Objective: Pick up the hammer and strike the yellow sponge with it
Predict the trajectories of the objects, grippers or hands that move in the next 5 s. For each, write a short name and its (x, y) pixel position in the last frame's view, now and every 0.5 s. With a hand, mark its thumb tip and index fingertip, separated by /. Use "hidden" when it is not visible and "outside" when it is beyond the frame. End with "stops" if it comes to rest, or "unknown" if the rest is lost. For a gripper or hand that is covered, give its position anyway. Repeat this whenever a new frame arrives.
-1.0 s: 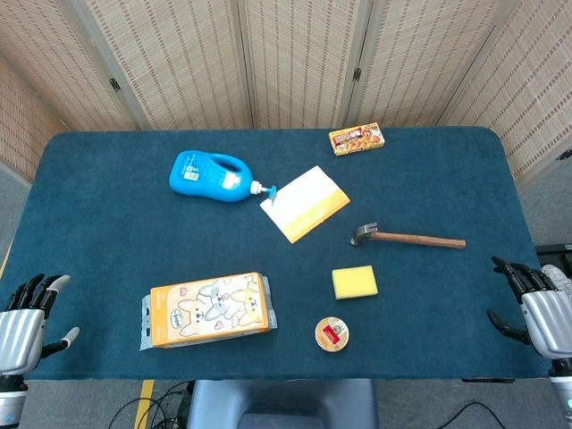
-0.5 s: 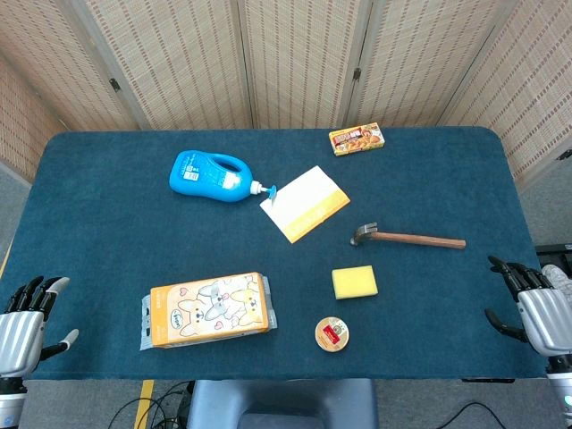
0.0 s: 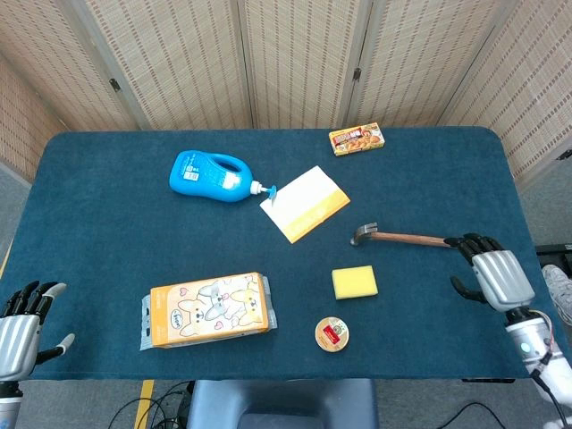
wooden-handled claw hammer: (406, 237) (406, 237) (406, 237) (406, 237) (406, 237) (406, 237) (406, 237) (406, 237) (406, 236) (411, 234) (423, 242)
left robot hand: (72, 336)/(64, 286) (65, 339)/(56, 289) (65, 339)/(56, 289) stops
right robot hand: (451, 278)/(445, 240) (418, 251)/(409, 215) (399, 246)/(389, 217) (389, 245)/(380, 222) (385, 243)/(377, 223) (385, 242)/(377, 225) (384, 242)/(377, 226) (384, 242)/(377, 226) (383, 241)/(378, 227) (388, 238)/(381, 225) (393, 245)/(385, 232)

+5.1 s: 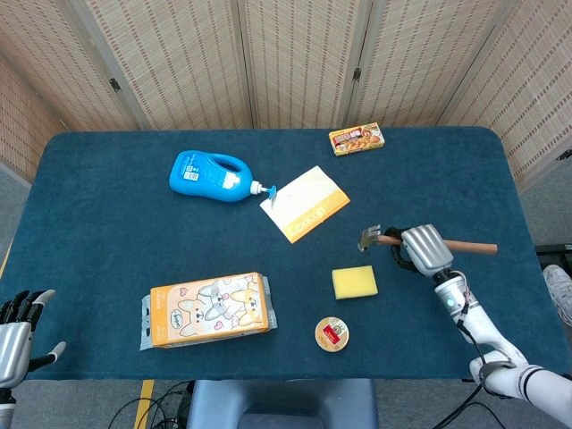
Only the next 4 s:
wooden-handled claw hammer: (425, 243) (424, 261) (410, 264) (407, 264) (408, 264) (403, 245) (389, 236) (386, 231) (386, 231)
left robot hand: (63, 343)/(54, 291) (62, 346)/(51, 294) (57, 348)/(45, 296) (56, 350)/(43, 298) (58, 351)/(45, 298) (57, 351)/(45, 299) (57, 350)/(44, 298) (68, 340)/(55, 289) (78, 332)/(66, 282)
right robot hand: (393, 246)/(385, 233) (389, 267)/(381, 255) (378, 273)/(367, 259) (375, 273)/(365, 259) (377, 271)/(369, 257) (374, 250)/(364, 234) (379, 246)/(366, 215) (430, 261)/(426, 215) (486, 288)/(488, 241)

